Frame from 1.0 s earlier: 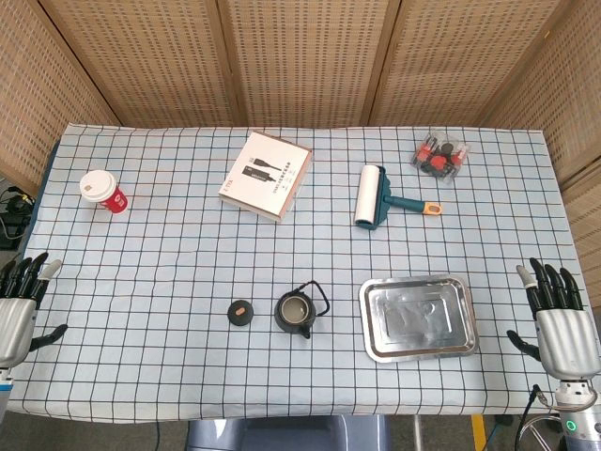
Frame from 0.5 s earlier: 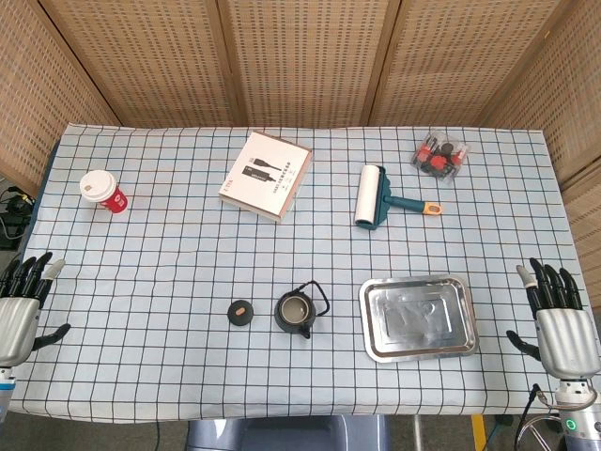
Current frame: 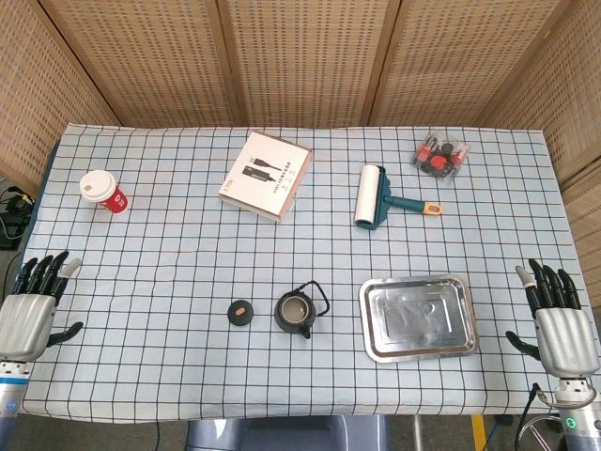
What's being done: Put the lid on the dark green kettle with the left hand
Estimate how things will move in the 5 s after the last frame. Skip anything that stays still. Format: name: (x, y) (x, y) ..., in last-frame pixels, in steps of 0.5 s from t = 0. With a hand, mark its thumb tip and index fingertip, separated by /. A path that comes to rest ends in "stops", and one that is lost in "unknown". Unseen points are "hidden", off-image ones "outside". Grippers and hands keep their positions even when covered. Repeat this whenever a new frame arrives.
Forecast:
dark round kettle lid: (240, 313) (240, 313) (240, 313) (240, 313) (240, 313) (242, 312) (252, 307) (281, 306) (298, 308) stops
left robot hand: (82, 324)/(80, 260) (143, 323)/(156, 274) (201, 326)/(219, 286) (225, 323)/(245, 289) (235, 318)/(252, 293) (239, 314)/(254, 296) (248, 313)/(263, 290) (277, 313)/(295, 289) (294, 313)/(312, 292) stops
right robot hand: (507, 333)/(517, 267) (514, 330)/(530, 263) (522, 328)/(541, 260) (526, 327)/(546, 259) (527, 327)/(548, 259) (527, 327)/(548, 259) (528, 328)/(548, 260) (531, 326)/(554, 260) (536, 324)/(562, 257) stops

